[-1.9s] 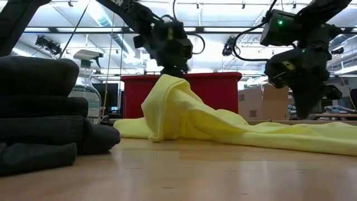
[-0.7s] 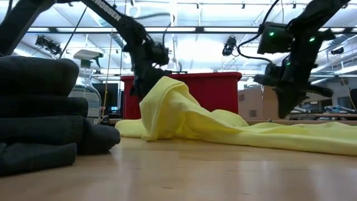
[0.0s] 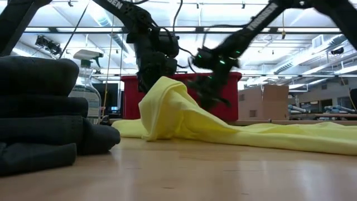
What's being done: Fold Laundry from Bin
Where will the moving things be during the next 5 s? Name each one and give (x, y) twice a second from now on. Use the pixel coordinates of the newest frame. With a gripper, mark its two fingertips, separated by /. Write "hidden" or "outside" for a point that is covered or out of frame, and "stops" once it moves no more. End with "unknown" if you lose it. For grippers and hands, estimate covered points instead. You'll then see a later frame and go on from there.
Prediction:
yellow shirt: (215, 124) (211, 125) (206, 126) (202, 126) (202, 126) (200, 127) (201, 127) (199, 128) (199, 128) (201, 128) (203, 128)
robot's left gripper: (155, 105)/(156, 102) (157, 107)/(157, 103) (132, 136)/(133, 133) (85, 120)/(86, 120) (114, 109)/(117, 107) (113, 137)/(116, 136) (90, 126)/(92, 126) (113, 121)/(116, 121) (123, 121)/(126, 120) (137, 130)/(139, 129) (145, 109)/(146, 108)
robot's right gripper: (196, 116)/(196, 116) (198, 100)/(198, 100) (202, 113)/(202, 113) (226, 122)/(226, 122) (262, 119)/(262, 119) (258, 130)/(258, 130) (253, 116)/(253, 116) (267, 129)/(267, 129) (250, 115)/(250, 115) (227, 132)/(227, 132) (234, 110)/(234, 110)

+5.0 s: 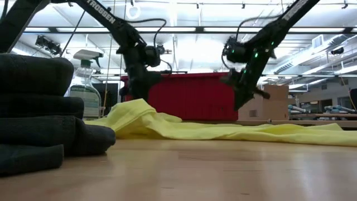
stack of folded dark clothes: (36, 116) (36, 116) (36, 116) (36, 116) (43, 117) (53, 117) (55, 118) (52, 118) (48, 118) (46, 118) (3, 140)
robot's left gripper: (145, 109)/(146, 108) (125, 123)/(125, 122) (101, 129)/(100, 127) (99, 99)/(95, 94) (62, 128)/(44, 129) (88, 137)/(77, 140) (74, 138)/(73, 138) (80, 110)/(80, 110) (64, 116)/(59, 112) (73, 77)/(68, 65) outside
robot's right gripper: (234, 110)/(234, 110) (252, 120)/(252, 120) (301, 137)/(301, 137) (299, 97)/(300, 101) (339, 96)/(325, 103) outside outside outside outside outside outside

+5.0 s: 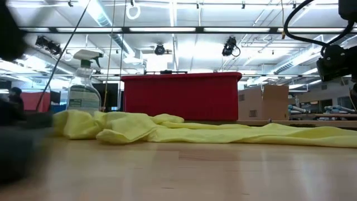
yellow shirt: (199, 131) (199, 131) (199, 131) (199, 131) (198, 132) (178, 129) (155, 127) (155, 127) (176, 125) (196, 124) (191, 123)
robot's left gripper: outside outside (76, 105)/(68, 105) (66, 122)/(52, 121) (56, 138)/(53, 137) (18, 76)/(18, 76) (32, 82)/(32, 82) (37, 84)/(37, 84) (36, 70)/(36, 70) (67, 107)/(67, 107) (58, 105)/(58, 105)
robot's right gripper: outside outside outside outside outside outside outside outside outside outside (353, 89)/(353, 89)

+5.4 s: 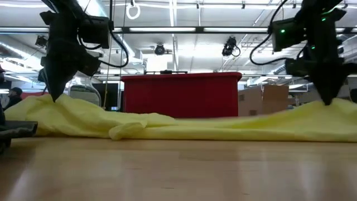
yellow shirt: (187, 123) (183, 126) (179, 129) (179, 130) (180, 130) (170, 120) (175, 131) (177, 135) (177, 135) (179, 132) (182, 131)
robot's left gripper: (56, 102)/(56, 102) (39, 98)/(46, 91) (21, 112)/(23, 109) outside/(0, 102) outside/(1, 132) outside outside (93, 100)/(101, 95) (123, 130)/(128, 127) (120, 106)/(121, 106) (118, 104)/(120, 104)
robot's right gripper: (329, 104)/(331, 104) (313, 97)/(325, 101) (338, 142)/(344, 144) (356, 144)/outside (353, 144)/(354, 144) outside outside (255, 94)/(260, 101) (249, 95)/(254, 102) (270, 118)/(271, 118) (281, 128)/(281, 128)

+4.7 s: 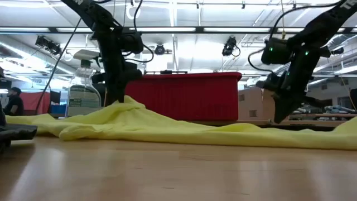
robot's left gripper: (122, 103)/(122, 103) (112, 102)/(116, 103) (117, 99)/(120, 97) (130, 134)/(136, 132) (141, 114)/(143, 112) (137, 128)/(134, 126) (137, 128)/(136, 128) (134, 99)/(134, 99) (124, 93)/(124, 93) stops
robot's right gripper: (276, 123)/(277, 123) (271, 116)/(271, 116) (312, 116)/(312, 116) outside (304, 99)/(310, 105) (282, 100)/(291, 108) (273, 102)/(283, 110) (257, 97)/(266, 106) (191, 100)/(196, 109) (142, 119)/(148, 125) (149, 123)/(154, 126)

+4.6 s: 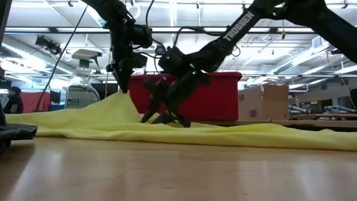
yellow shirt: (174, 127) (175, 127) (176, 127) (176, 127) (182, 128) (187, 129) (186, 128) (184, 127) (183, 127) (185, 129) (187, 130)
robot's left gripper: (125, 93)/(125, 93) (124, 93)/(124, 93) (123, 93)/(123, 93) (121, 93)/(121, 93) (121, 93)/(121, 93) (123, 93)/(123, 93) (126, 93)/(126, 93) (127, 93)/(127, 93) (109, 86)/(109, 86) (67, 107)/(67, 107) (79, 107)/(79, 107)
robot's right gripper: (142, 123)/(148, 128) (149, 123)/(154, 127) (149, 125)/(150, 126) (154, 115)/(156, 117) (169, 133)/(170, 134) (160, 115)/(168, 120) (153, 117)/(162, 123) (159, 117)/(159, 117) (154, 103)/(154, 103) (131, 115)/(132, 115) (131, 95)/(141, 109)

